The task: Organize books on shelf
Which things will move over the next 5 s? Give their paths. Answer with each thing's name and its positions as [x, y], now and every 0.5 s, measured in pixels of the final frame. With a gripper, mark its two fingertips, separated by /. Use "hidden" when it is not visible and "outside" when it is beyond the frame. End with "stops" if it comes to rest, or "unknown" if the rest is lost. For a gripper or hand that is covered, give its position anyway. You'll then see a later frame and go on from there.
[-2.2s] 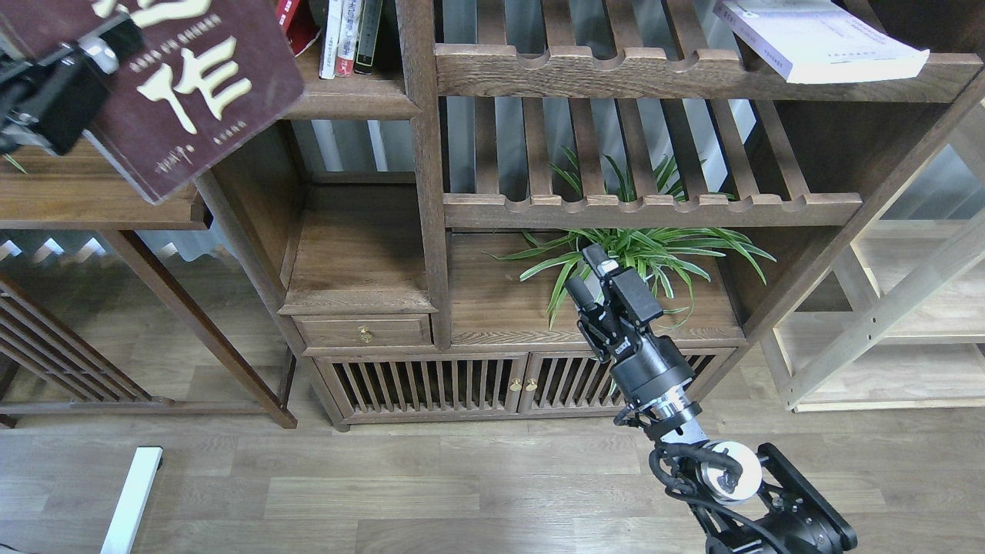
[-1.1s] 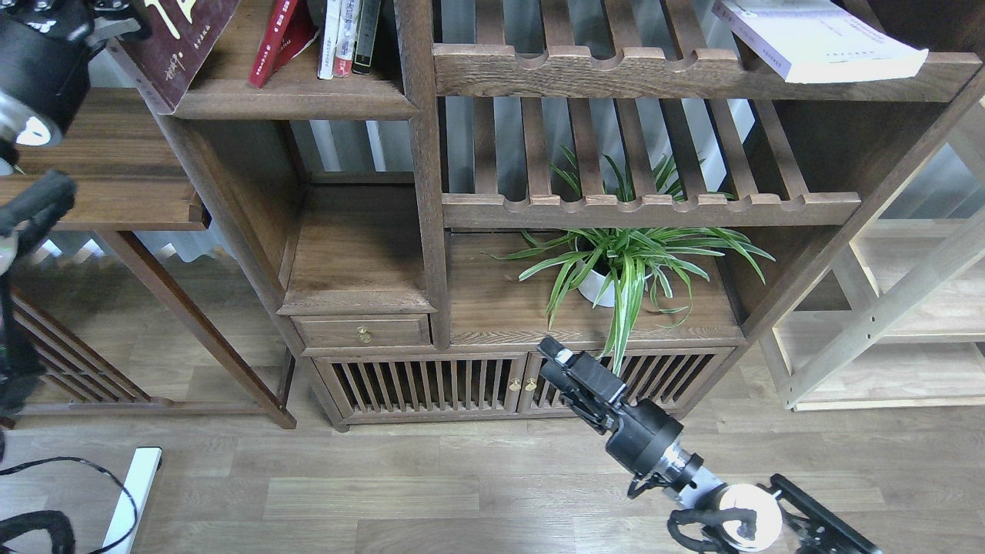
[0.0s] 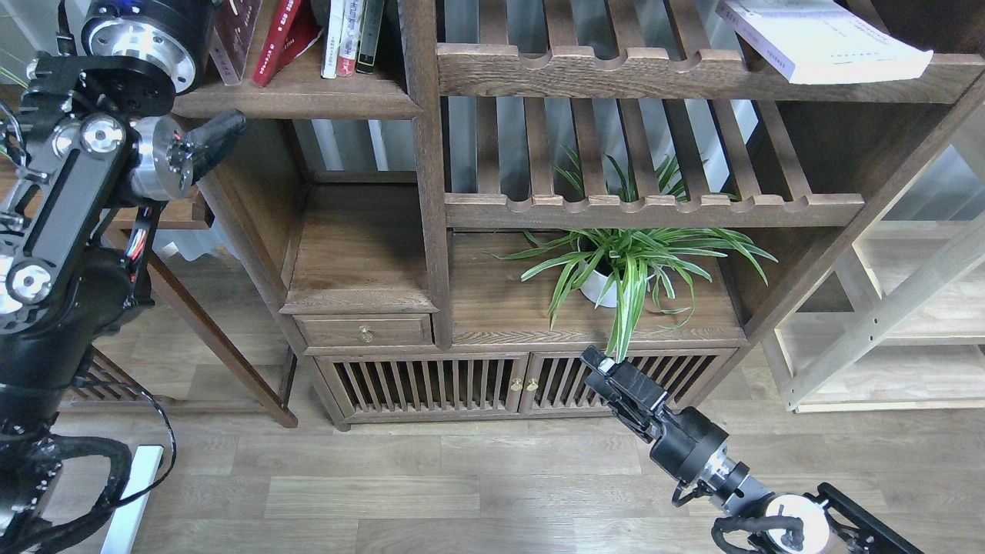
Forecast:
maroon book with white characters: [234, 25] [240, 13] [234, 10] [244, 21] [256, 23] [263, 22] [260, 28] stops
robot's right gripper: [607, 344]/[568, 384] [600, 343]/[561, 383] [606, 331]/[566, 370] [605, 329]/[565, 369] [605, 330]/[565, 369] [604, 332]/[564, 371] [606, 338]/[566, 378] [637, 324]/[594, 360] [701, 271]/[650, 296] [719, 237]/[664, 260] [751, 170]/[690, 186]

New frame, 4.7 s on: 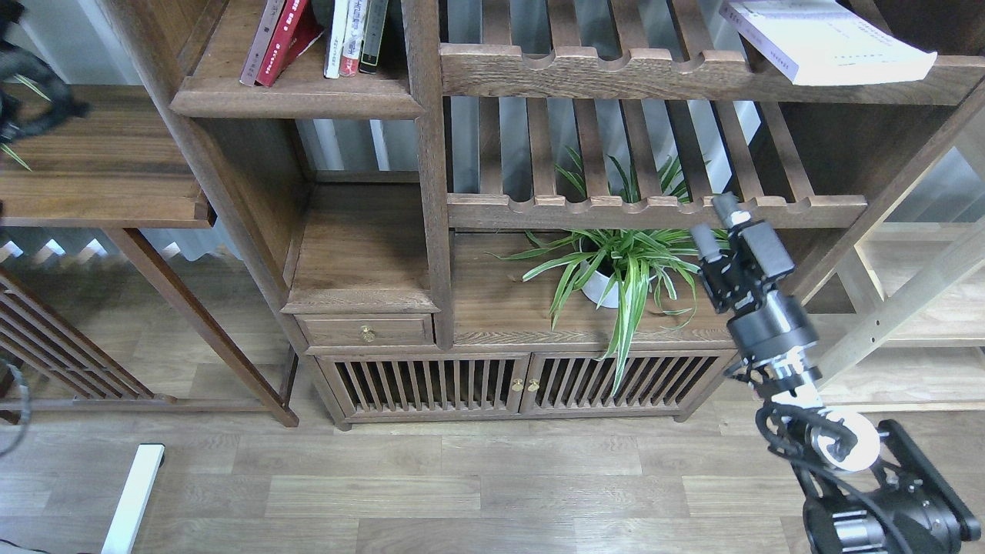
white book: [817, 35] [817, 35] [817, 35] [817, 35] [817, 35] [817, 35] [817, 35] [815, 37] [827, 30] [845, 20] [875, 22]
robot's left gripper: outside outside/[446, 5] [484, 54]/[535, 140] [501, 118]/[542, 199] [503, 127]/[540, 207] [502, 130]/[539, 210] [501, 130]/[538, 210] [491, 123]/[530, 203] [482, 127]/[521, 205] [482, 134]/[521, 211] [478, 142]/[523, 217]
robot's right gripper: [732, 202]/[674, 221] [769, 153]/[706, 168] [849, 130]/[780, 142] [868, 89]/[802, 102] [863, 63]/[803, 72] [876, 65]/[829, 71] [856, 69]/[811, 75] [827, 65]/[791, 70] [809, 60]/[796, 61] [830, 34]/[825, 34] [853, 28]/[850, 29]

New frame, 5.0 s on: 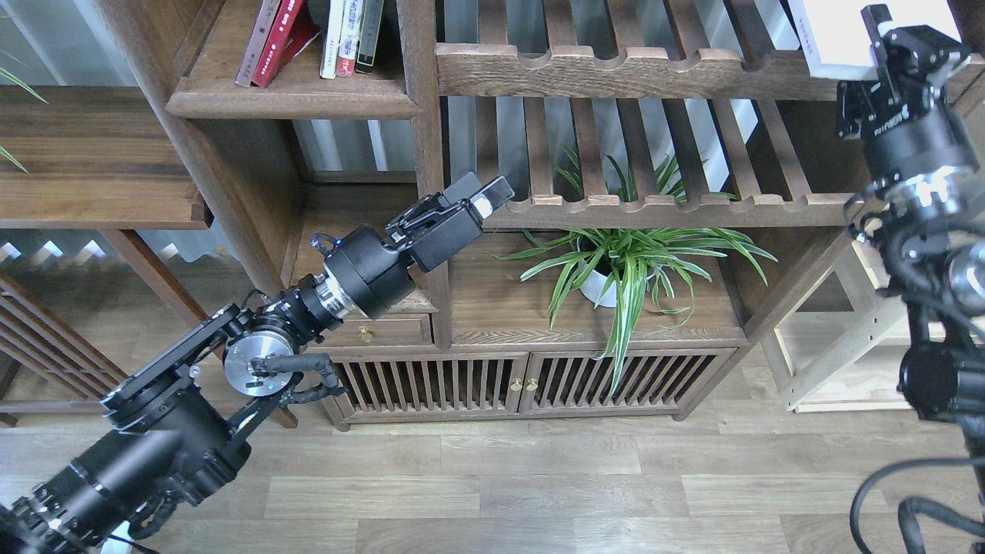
white book: [874, 22] [806, 46] [709, 71] [612, 97] [511, 138] [453, 155] [449, 157] [442, 171] [434, 168] [369, 117] [283, 41]
robot's left gripper: [478, 143]/[522, 218] [510, 144]/[564, 219] [543, 163]/[588, 242] [459, 124]/[504, 200] [423, 119]/[467, 191] [422, 110]/[470, 188] [449, 134]/[468, 165] [440, 170]/[440, 170] [431, 166]/[431, 166] [368, 111]/[368, 111] outside
robot's right gripper: [852, 27]/[848, 28] [823, 66]/[820, 67] [710, 106]/[707, 107] [616, 136]/[613, 138] [521, 174]/[519, 176] [459, 190]/[457, 193] [456, 196]/[453, 199] [466, 187]/[445, 206] [486, 176]/[439, 221] [604, 148]/[548, 179] [613, 180]/[561, 212]

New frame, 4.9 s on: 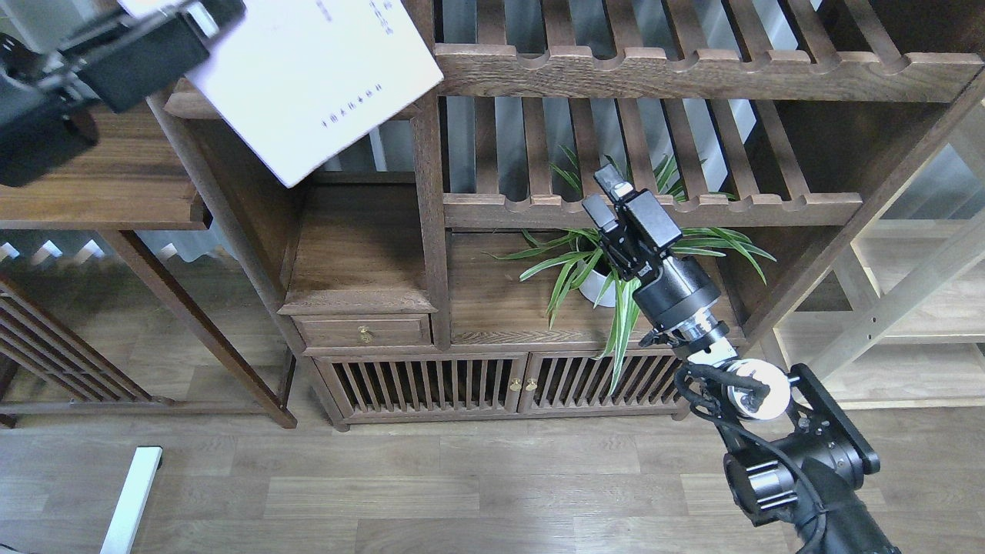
white book: [300, 51] [228, 11] [214, 5] [210, 3] [196, 4] hidden hidden [237, 2] [237, 9] [222, 19] [217, 23]
robot's right gripper: [617, 169]/[564, 200] [627, 198]/[576, 230] [653, 222]/[604, 254] [684, 216]/[634, 247] [691, 213]/[641, 241] [697, 210]/[646, 236] [714, 203]/[662, 227] [722, 201]/[669, 224] [727, 196]/[673, 220] [725, 194]/[672, 218] [719, 175]/[665, 200]

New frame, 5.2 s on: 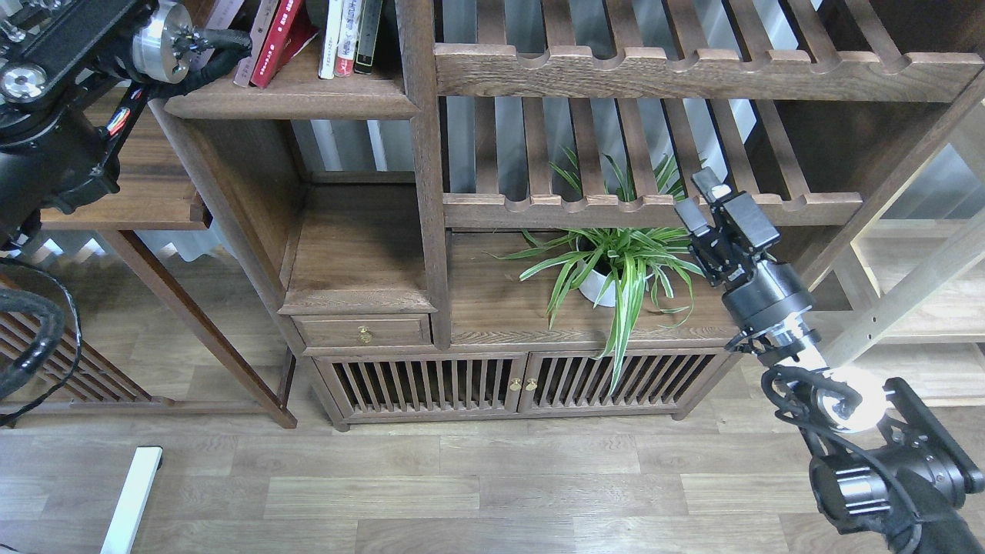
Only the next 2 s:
robot's left gripper: outside outside outside outside [440, 19]/[516, 98]
robot's right gripper: [710, 175]/[656, 202] [684, 164]/[630, 194] [676, 120]/[619, 154] [682, 68]/[620, 106] [696, 9]/[626, 54]

